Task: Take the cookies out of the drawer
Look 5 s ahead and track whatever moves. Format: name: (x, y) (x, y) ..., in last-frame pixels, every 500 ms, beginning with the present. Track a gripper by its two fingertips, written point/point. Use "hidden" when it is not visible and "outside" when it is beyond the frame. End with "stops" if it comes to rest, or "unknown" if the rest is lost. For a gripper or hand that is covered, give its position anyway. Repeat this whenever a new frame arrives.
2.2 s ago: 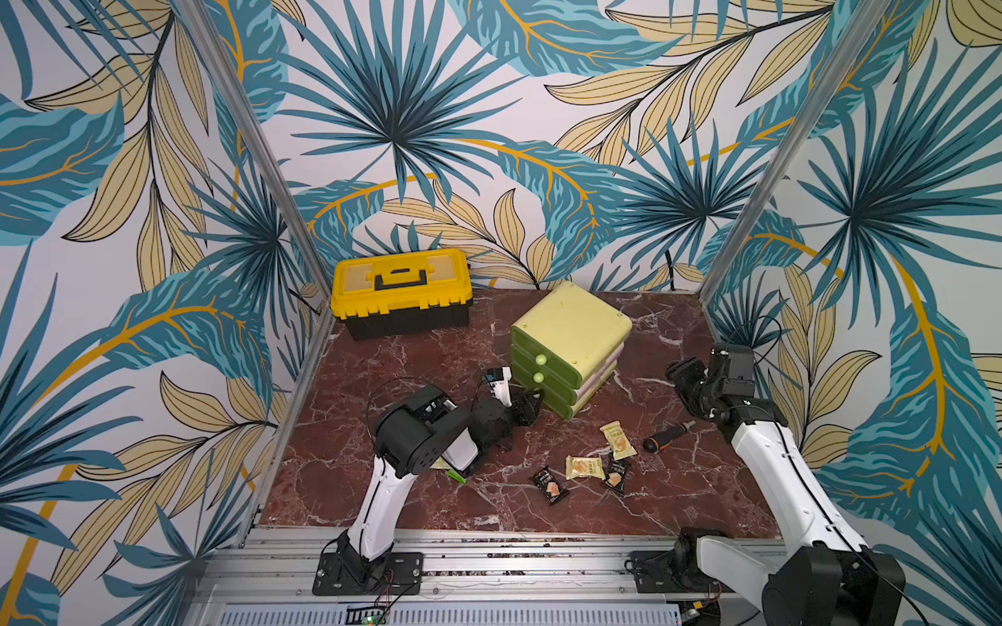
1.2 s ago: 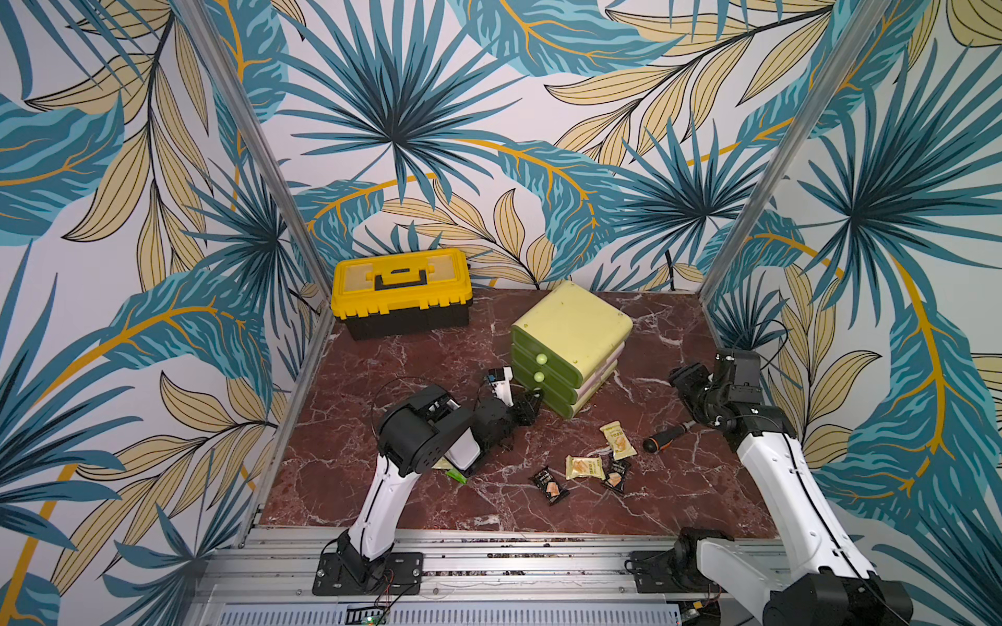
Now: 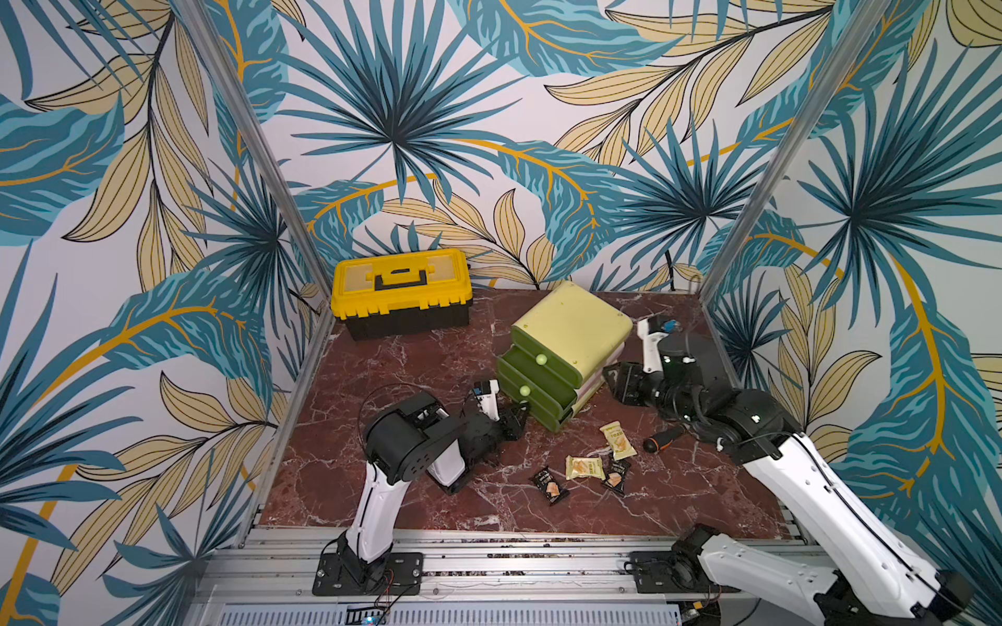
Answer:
green drawer with round knob: (553, 391) (552, 392) (551, 393) (543, 397) (530, 404) (521, 409) stops
black cookie packet: hidden hidden hidden (520, 387) (511, 396) (502, 404) stops
robot's left gripper: (523, 405)/(529, 405) (523, 405)/(529, 405) (523, 405)/(529, 405) (519, 410)/(524, 409) (508, 419)/(514, 418) (497, 428)/(503, 427) (492, 430)/(500, 428) (482, 417)/(496, 415) (458, 421)/(475, 412) (447, 429)/(465, 418) (446, 428)/(462, 417)
robot's right gripper: (601, 373)/(619, 374) (534, 420)/(550, 413) (536, 407)/(553, 401) (541, 395)/(559, 390) (541, 394)/(559, 389) (541, 395)/(559, 389) (537, 396)/(558, 390) (536, 406)/(559, 397) (516, 414)/(536, 406) (518, 418)/(540, 410) (520, 418)/(542, 411)

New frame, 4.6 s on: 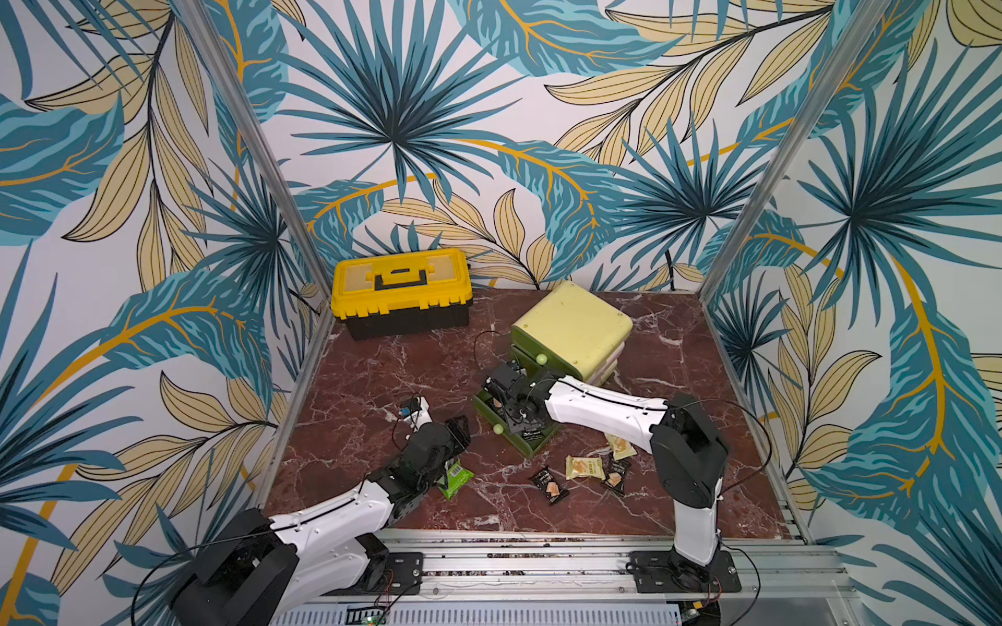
black cookie packet: (531, 421) (530, 423) (529, 424) (529, 424) (529, 424) (531, 420) (533, 415) (530, 420) (523, 455) (521, 492) (521, 498)
robot's left gripper: (447, 429)/(464, 418) (446, 428)/(462, 417) (444, 428)/(460, 416) (444, 428)/(460, 417) (444, 428)/(460, 417) (444, 428)/(460, 416) (443, 427)/(459, 416) (442, 427)/(458, 415) (436, 423)/(452, 410) (428, 427)/(444, 414) (425, 430)/(440, 416)
robot's right gripper: (518, 418)/(541, 410) (520, 418)/(542, 412) (519, 417)/(540, 412) (519, 419)/(539, 417) (519, 420)/(534, 418) (522, 413)/(536, 411) (522, 406)/(537, 402) (518, 405)/(532, 398) (513, 455)/(526, 444) (516, 494)/(529, 483) (510, 499)/(526, 485)

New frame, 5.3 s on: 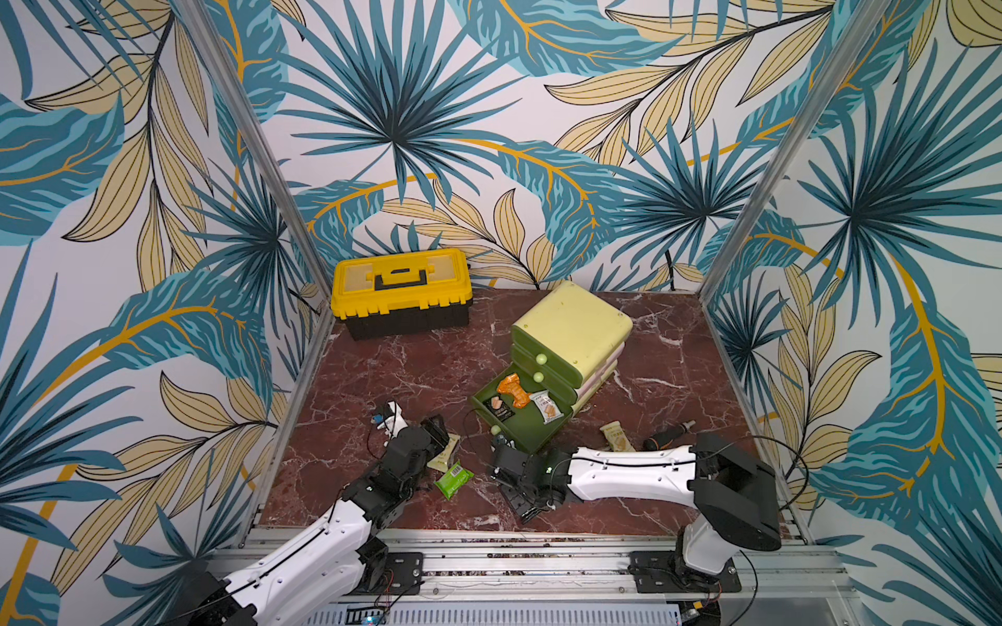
robot's left gripper: (423, 430)/(439, 417) (428, 414)/(450, 406) (459, 383)/(483, 380) (499, 389)/(524, 379) (501, 394)/(522, 383) (507, 392)/(524, 381) stops
robot's right gripper: (509, 494)/(528, 479) (521, 437)/(544, 424) (564, 411)/(590, 402) (582, 409)/(609, 403) (602, 418)/(631, 413) stops

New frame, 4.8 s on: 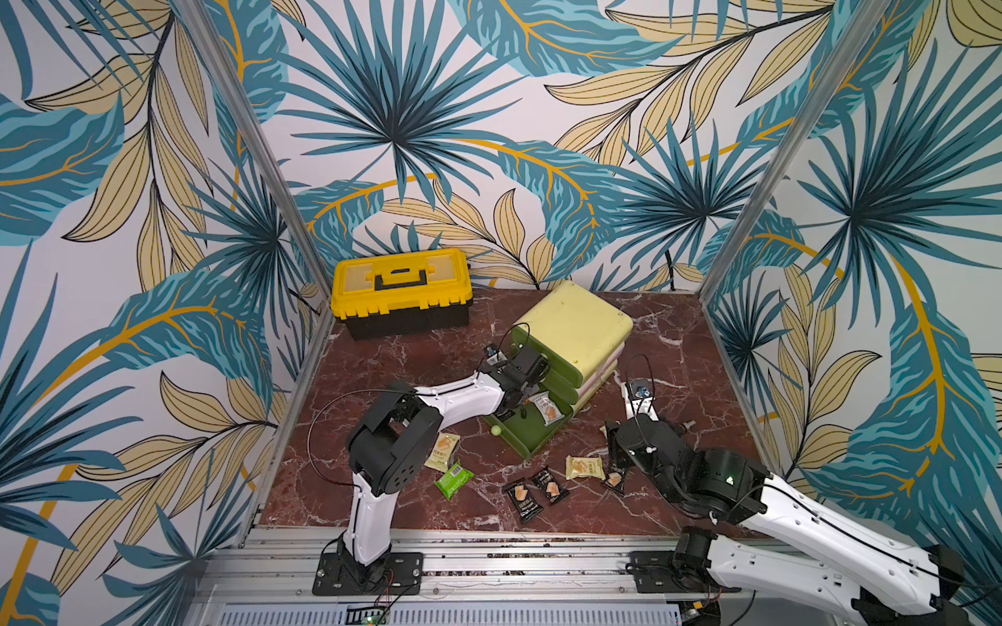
robot's left gripper: (511, 392)/(526, 382) (514, 402)/(523, 396) (510, 410)/(518, 404) (508, 400)/(524, 391) (505, 404)/(520, 395) (508, 404)/(520, 397) (507, 406)/(516, 402) (503, 396)/(511, 392) (497, 387)/(505, 383) (460, 375)/(468, 370) (422, 419)/(429, 413)

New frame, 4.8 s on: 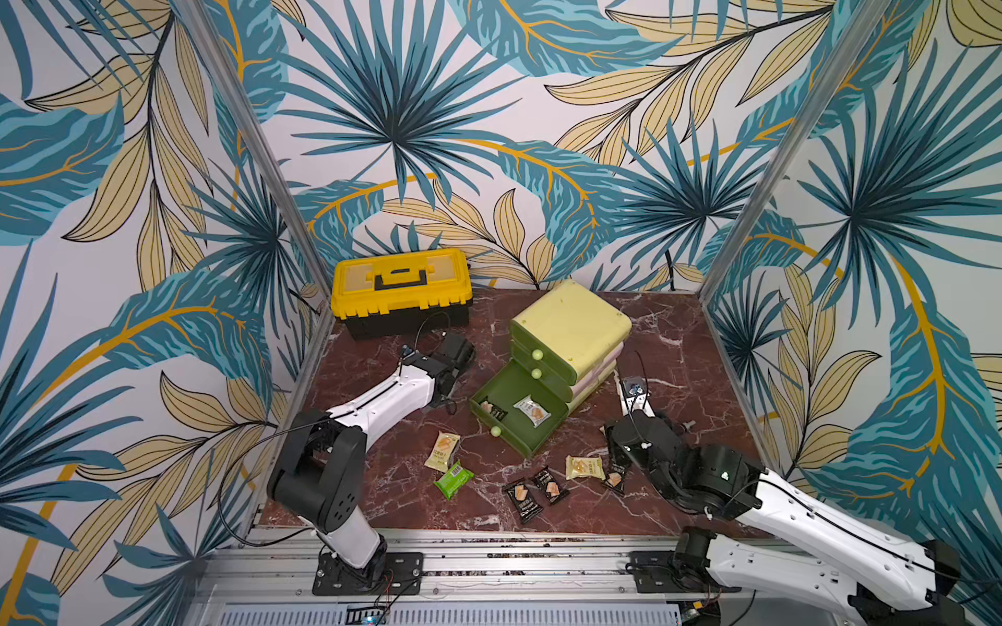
robot's left gripper: (427, 396)/(435, 391) (419, 431)/(432, 418) (419, 409)/(438, 391) (439, 418)/(453, 402) (452, 418)/(463, 405) (459, 418)/(469, 406) (454, 418)/(461, 407) stops
robot's right gripper: (608, 419)/(636, 411) (602, 419)/(630, 411) (576, 422)/(602, 411) (522, 425)/(539, 413) (524, 435)/(541, 423) (517, 444)/(533, 433) (497, 418)/(514, 407) (489, 413)/(505, 402) (486, 416)/(500, 406) (503, 403)/(515, 395) (492, 404)/(507, 394)

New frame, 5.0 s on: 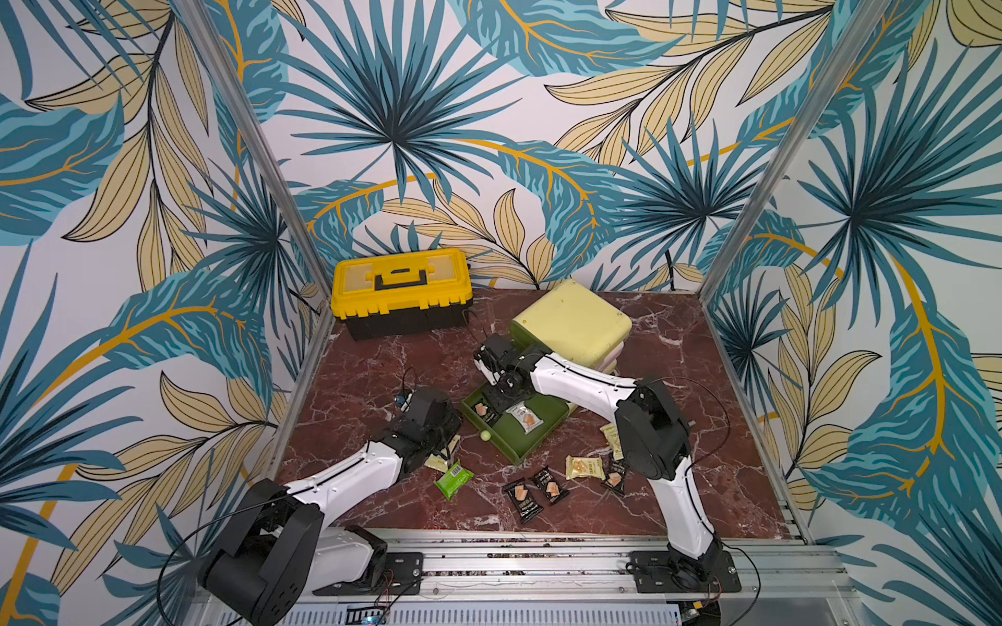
black cookie packet: (487, 413) (488, 410) (492, 403) (493, 402) (493, 403) (494, 401) (494, 398) (495, 389) (467, 417) (441, 441) (429, 446)
robot's left gripper: (454, 422)/(460, 413) (456, 422)/(461, 414) (456, 422)/(462, 413) (456, 421)/(462, 413) (455, 421)/(461, 413) (453, 422)/(459, 413) (443, 423)/(449, 414) (424, 423)/(429, 413) (374, 442)/(379, 430) (323, 471)/(330, 455) (319, 499)/(325, 482)
robot's right gripper: (492, 404)/(507, 394) (481, 413)/(496, 401) (489, 405)/(503, 394) (483, 405)/(501, 392) (486, 412)/(503, 399) (490, 409)/(503, 399) (492, 404)/(502, 396) (493, 389)/(505, 380) (463, 414)/(475, 402) (416, 455)/(426, 442) (401, 453)/(412, 440)

